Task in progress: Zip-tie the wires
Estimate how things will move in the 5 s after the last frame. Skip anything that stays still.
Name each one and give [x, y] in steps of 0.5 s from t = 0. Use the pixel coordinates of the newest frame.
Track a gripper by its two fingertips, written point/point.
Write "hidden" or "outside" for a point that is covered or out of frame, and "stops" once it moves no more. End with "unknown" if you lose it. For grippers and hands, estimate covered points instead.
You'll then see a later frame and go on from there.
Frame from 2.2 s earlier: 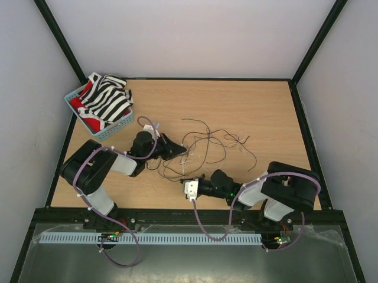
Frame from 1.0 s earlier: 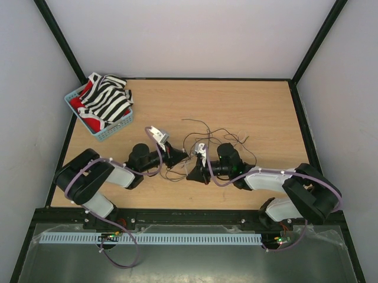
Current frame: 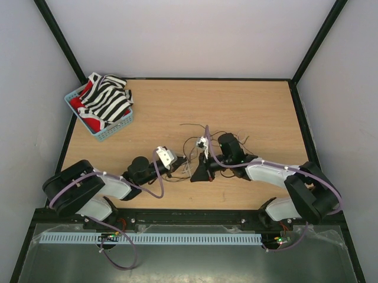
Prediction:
robot's right gripper: [190, 180]/[190, 180] [190, 180]/[190, 180] [190, 181]/[190, 181] [190, 179]/[190, 179] [190, 178]/[190, 178] [190, 179]/[190, 179] [190, 178]/[190, 178] [190, 178]/[190, 178] [189, 174]/[189, 174] [188, 172]/[188, 172] [191, 179]/[191, 179]

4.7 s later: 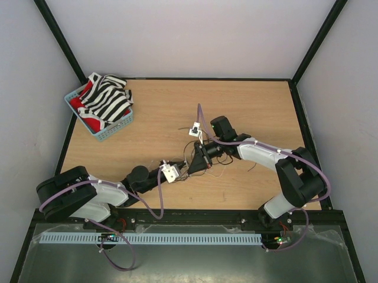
robot's right gripper: [188, 172]/[188, 172] [193, 181]/[193, 181] [193, 184]/[193, 184] [193, 184]/[193, 184] [192, 183]/[192, 183] stops

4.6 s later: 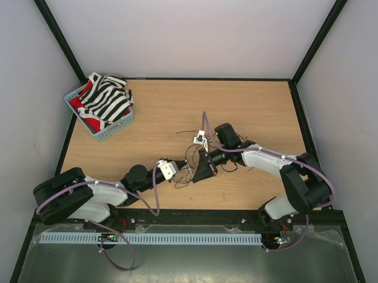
robot's right gripper: [192, 180]/[192, 180] [192, 180]/[192, 180] [192, 181]/[192, 181] [192, 180]/[192, 180] [190, 175]/[190, 175] [188, 171]/[188, 171] [188, 170]/[188, 170] [188, 168]/[188, 168] [189, 169]/[190, 169] [190, 164]/[192, 160] [187, 158]/[191, 153]

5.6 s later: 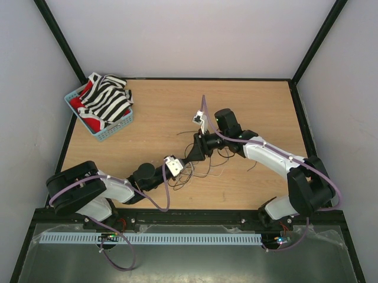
white zip tie: [191, 167] [191, 167] [191, 166] [191, 166] [190, 164] [190, 163] [189, 162] [189, 161] [188, 159] [186, 156] [184, 153]
robot's left gripper: [190, 159]/[190, 159] [190, 159]/[190, 159] [190, 159]/[191, 159] [191, 160]/[191, 160] [189, 157]/[190, 157] [182, 156]/[186, 160] [177, 152]/[185, 162] [182, 147]/[189, 155] [184, 148]/[187, 152] [185, 150]/[187, 153] [186, 152]/[190, 156]
robot's right gripper: [186, 160]/[189, 156] [185, 158]/[187, 156] [185, 158]/[186, 157] [185, 155]/[185, 155] [180, 145]/[180, 145] [182, 153]/[182, 153] [181, 150]/[181, 150] [179, 149]/[179, 149] [180, 149]/[180, 149] [179, 148]/[179, 148] [177, 139]/[177, 139]

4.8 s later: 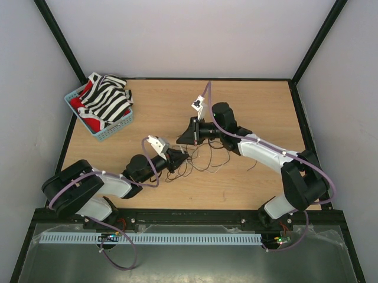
white zip tie: [184, 153] [183, 153] [185, 152] [186, 151] [186, 151] [186, 151] [186, 150] [186, 148] [184, 144] [183, 142] [176, 130]
robot's left gripper: [187, 153]/[189, 155] [180, 150]/[189, 160] [176, 146]/[183, 152] [179, 142]/[187, 148] [182, 142]/[187, 145] [184, 143]/[186, 145] [186, 147]/[187, 147] [185, 151]/[186, 151] [184, 155]/[185, 155] [183, 157]/[184, 157] [176, 145]/[177, 146]
robot's right gripper: [177, 141]/[177, 141] [177, 140]/[177, 140] [180, 139]/[180, 139] [184, 137]/[184, 137] [184, 138]/[184, 138] [185, 137]/[185, 137] [186, 136]/[186, 136] [185, 131]/[185, 131] [183, 124]/[183, 124] [182, 121]/[182, 121] [201, 113]/[212, 109]

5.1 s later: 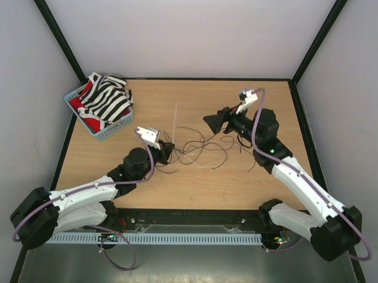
bundle of thin wires: [200, 150] [195, 151] [195, 152] [198, 152] [199, 152] [199, 151] [200, 150] [196, 151] [187, 155] [183, 157] [182, 158]
white zip tie: [175, 127] [170, 131] [168, 134] [169, 133] [170, 133] [170, 132] [170, 132] [170, 130] [174, 132] stops
robot's left gripper: [173, 144]/[174, 144] [169, 146]/[169, 146] [168, 146]/[169, 146] [170, 144]/[171, 144] [171, 145]/[172, 145] [171, 143]/[171, 143] [170, 143]/[171, 143] [168, 141]/[168, 141] [170, 145]/[171, 146] [169, 147]/[170, 147] [166, 143]/[166, 143]
robot's right gripper: [204, 117]/[217, 111] [195, 154]/[200, 146] [182, 168]/[189, 162] [172, 165]/[178, 161] [172, 164]/[172, 164] [171, 171]/[171, 171] [169, 180]/[174, 173] [186, 171]/[193, 161] [185, 157]/[191, 151] [183, 155]/[188, 146] [188, 152]/[196, 140]

